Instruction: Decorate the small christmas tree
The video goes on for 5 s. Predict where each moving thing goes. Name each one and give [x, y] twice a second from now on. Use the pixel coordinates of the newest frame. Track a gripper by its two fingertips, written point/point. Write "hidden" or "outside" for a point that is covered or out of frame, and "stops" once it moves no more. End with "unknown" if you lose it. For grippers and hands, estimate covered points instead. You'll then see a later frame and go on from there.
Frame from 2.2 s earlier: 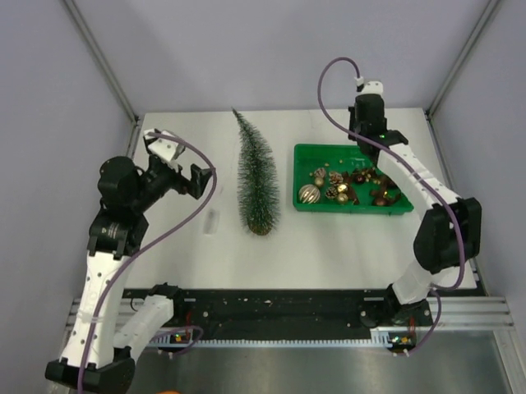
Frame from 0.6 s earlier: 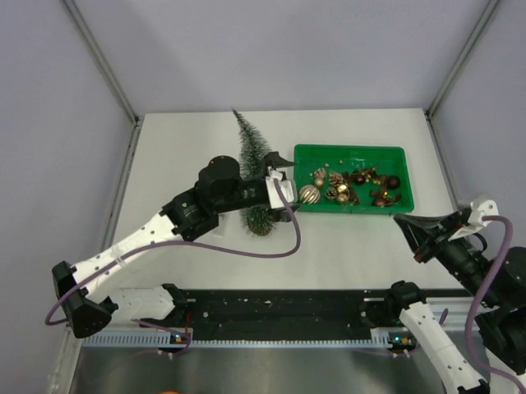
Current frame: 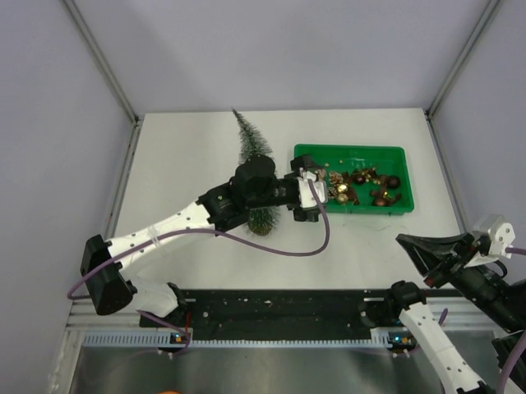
thin wire light string: [316, 220] [317, 220] [310, 221] [292, 194] [257, 171] [237, 163] [234, 162] [232, 161] [232, 160] [238, 160] [248, 160]
robot's left gripper: [323, 169]/[328, 205] [324, 207]/[324, 212] [297, 223]/[297, 225] [260, 219]/[260, 220] [244, 211]/[244, 211] [236, 216]/[236, 216] [226, 212]/[226, 212] [219, 206]/[219, 206] [220, 197]/[220, 197] [218, 192]/[222, 193] [203, 186]/[225, 191]
robot's right gripper: [398, 232]/[398, 232] [403, 233]/[403, 233] [390, 196]/[390, 196] [370, 131]/[370, 131] [276, 96]/[276, 96] [241, 62]/[241, 62] [220, 63]/[220, 63] [217, 64]/[217, 64] [231, 67]/[231, 67] [263, 91]/[263, 91] [305, 99]/[305, 99]

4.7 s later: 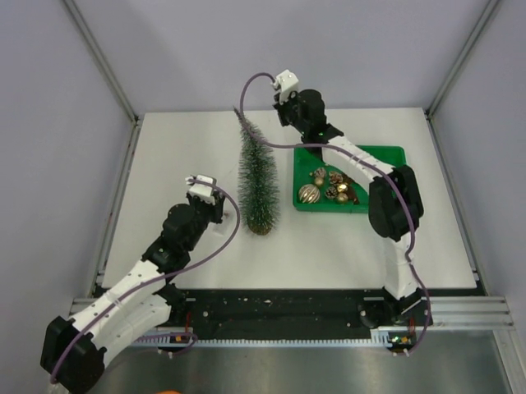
thin wire light string: [240, 160] [252, 160] [262, 160] [264, 172] [264, 193] [265, 209] [251, 205] [251, 205] [254, 207] [258, 210] [261, 211]
robot's left gripper: [219, 192]/[225, 194] [197, 184]/[221, 189] [194, 185]/[217, 190] [193, 181]/[215, 186] [195, 174]/[215, 181] [225, 183]/[240, 204] [251, 199]/[257, 236] [264, 202]/[268, 229] [265, 207]/[265, 207] [262, 204]/[262, 204] [258, 201]/[258, 201]
robot's right gripper: [276, 104]/[276, 104] [316, 101]/[316, 101] [347, 120]/[347, 120] [378, 147]/[378, 147] [348, 193]/[348, 193] [306, 218]/[306, 218] [272, 206]/[272, 206] [265, 209]/[265, 209] [272, 212]/[278, 205] [316, 218]/[343, 192] [306, 247]/[328, 217]

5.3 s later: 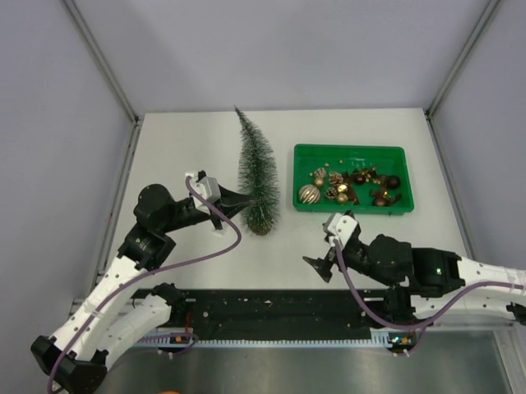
thin wire light string: [261, 210] [263, 210] [261, 209] [261, 209] [260, 209] [260, 209] [260, 209] [260, 209] [257, 202] [251, 190] [239, 169]
robot's left gripper: [255, 199]/[255, 199] [254, 198]/[254, 198] [250, 196]/[250, 196] [245, 196]/[245, 196] [243, 196]/[243, 196] [241, 198]/[241, 198] [241, 199]/[241, 199] [240, 201]/[240, 201] [235, 200]/[235, 200] [224, 199]/[224, 199] [208, 183]/[208, 183]
robot's right gripper: [303, 255]/[322, 225] [306, 248]/[324, 222] [303, 239]/[303, 239] [314, 234]/[314, 233] [299, 248]/[317, 227] [298, 233]/[313, 221] [300, 229]/[316, 217] [306, 223]/[306, 223] [297, 222]/[297, 222] [284, 149]/[284, 149] [266, 67]/[266, 67]

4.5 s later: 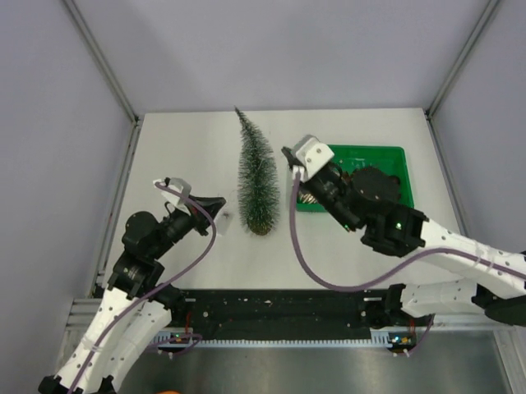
thin wire light string: [251, 190] [239, 169] [234, 157] [242, 156] [258, 163] [264, 168] [264, 177] [261, 191] [256, 194] stops
robot's left gripper: [224, 199]/[224, 199] [208, 182]/[208, 182] [212, 169]/[212, 169] [213, 158]/[215, 158] [206, 160]/[227, 163] [202, 168]/[224, 172] [202, 168]/[222, 174] [216, 170]/[232, 183] [238, 184]/[250, 217] [250, 185]/[259, 223] [255, 195]/[259, 215]
robot's right gripper: [284, 147]/[284, 147] [266, 67]/[266, 67] [245, 46]/[245, 46] [276, 78]/[276, 78] [337, 103]/[337, 103] [364, 127]/[364, 127] [363, 165]/[363, 165] [331, 200]/[331, 200] [292, 213]/[292, 213] [267, 209]/[267, 209] [264, 207]/[264, 207]

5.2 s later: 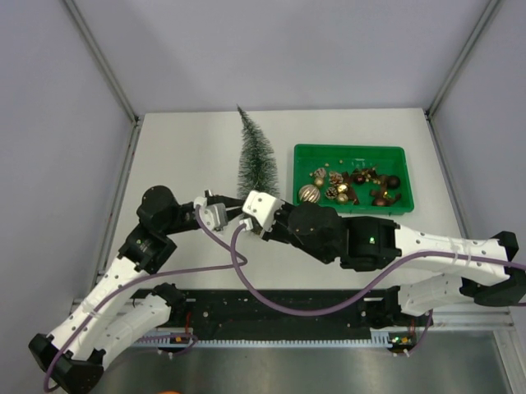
thin wire light string: [253, 195] [253, 196] [253, 197] [253, 197] [253, 197] [253, 197] [252, 197] [251, 194] [250, 189] [248, 179] [245, 169]
robot's left gripper: [258, 202]/[259, 204] [248, 190]/[248, 190] [243, 188]/[243, 188] [242, 188]/[242, 188] [241, 187]/[241, 187] [240, 187]/[240, 187] [240, 187]/[240, 187] [238, 186]/[238, 186] [224, 176]/[224, 176] [219, 162]/[219, 162] [223, 148]/[223, 148]
robot's right gripper: [263, 208]/[263, 208] [292, 207]/[308, 187] [278, 223]/[290, 200] [262, 228]/[268, 207] [258, 216]/[261, 205] [261, 210]/[265, 198] [259, 211]/[263, 195] [256, 206]/[256, 206] [268, 185]/[268, 185] [235, 102]/[235, 102] [229, 77]/[229, 77]

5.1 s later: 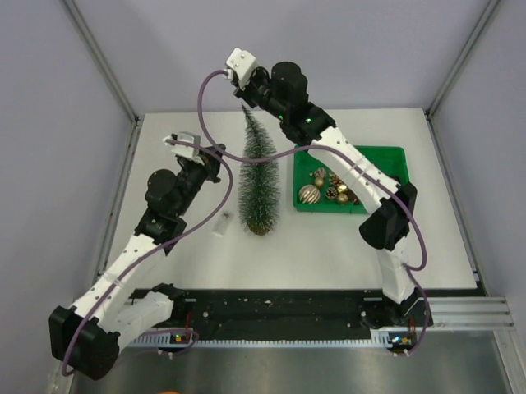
thin wire light string: [245, 167] [253, 169] [258, 170] [262, 177] [262, 183] [259, 187] [256, 189] stops
robot's left gripper: [223, 145]/[223, 145] [215, 147]/[232, 152] [204, 162]/[231, 171] [221, 177]/[244, 189] [228, 183]/[238, 188] [230, 188]/[239, 194] [240, 201]/[248, 210] [244, 209]/[253, 221] [246, 208]/[253, 216] [248, 210]/[253, 217] [250, 214]/[250, 214]
robot's right gripper: [233, 78]/[233, 78] [265, 93]/[265, 93] [293, 116]/[293, 116] [320, 136]/[320, 136] [316, 191]/[316, 191] [282, 203]/[282, 203] [256, 211]/[256, 211] [242, 216]/[242, 216] [244, 224]/[244, 224] [240, 224]/[240, 224] [238, 224]/[238, 224]

